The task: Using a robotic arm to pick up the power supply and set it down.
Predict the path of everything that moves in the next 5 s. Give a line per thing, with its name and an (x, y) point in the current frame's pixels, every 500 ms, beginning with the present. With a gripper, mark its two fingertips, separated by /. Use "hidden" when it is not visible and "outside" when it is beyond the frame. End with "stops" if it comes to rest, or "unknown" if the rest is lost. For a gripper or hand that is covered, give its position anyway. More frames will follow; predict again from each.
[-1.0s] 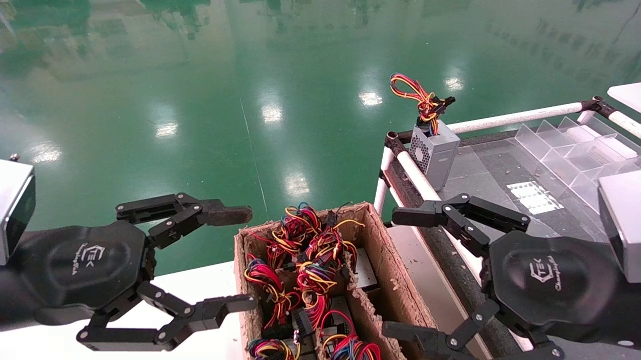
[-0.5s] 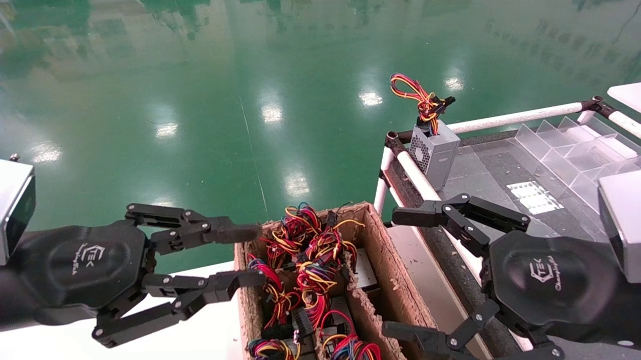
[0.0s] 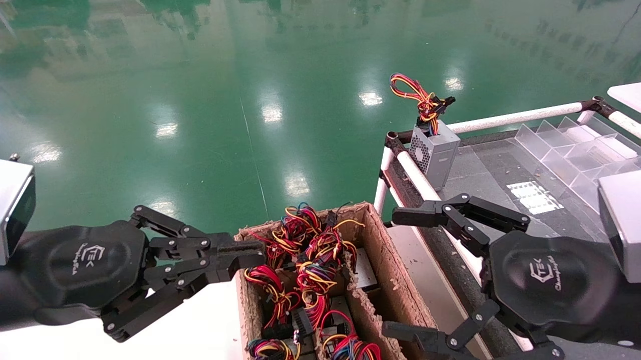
grey power supply with bundled cables: (352, 270) (352, 270) (352, 270) (352, 270) (352, 270) (352, 269) (351, 268) (352, 263) (360, 242) (383, 189) (433, 150)
robot's left gripper: (192, 247)/(194, 233) (193, 242)/(194, 237) (191, 251)/(193, 229) (182, 272)/(188, 213) (169, 289)/(180, 202) (165, 294)/(178, 199) stops
robot's right gripper: (371, 336)/(377, 242) (371, 335)/(377, 242) (359, 303)/(372, 235) (343, 269)/(361, 226) (328, 264)/(346, 228) (328, 273)/(343, 241) (325, 263)/(334, 246) (331, 248)/(335, 242) (347, 208)/(349, 204) (383, 127)/(386, 124) (446, 80)/(448, 78)

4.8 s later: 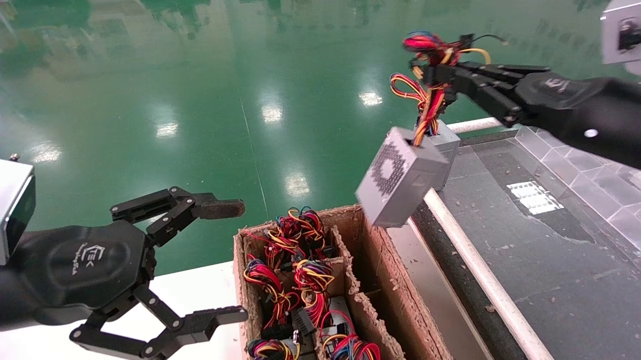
grey power supply with bundled cables: (409, 151) (471, 148) (472, 145) (472, 141) (468, 138) (458, 136) stops
robot's right gripper: (421, 88)/(424, 86) (481, 83)/(484, 81) (506, 84)/(510, 81) (478, 85)/(482, 82) (447, 83)/(450, 81) (428, 82)/(431, 80) (427, 87)/(430, 84) (437, 92)/(447, 85) (448, 84)/(471, 73) (457, 72)/(490, 58) (446, 85)/(478, 62)

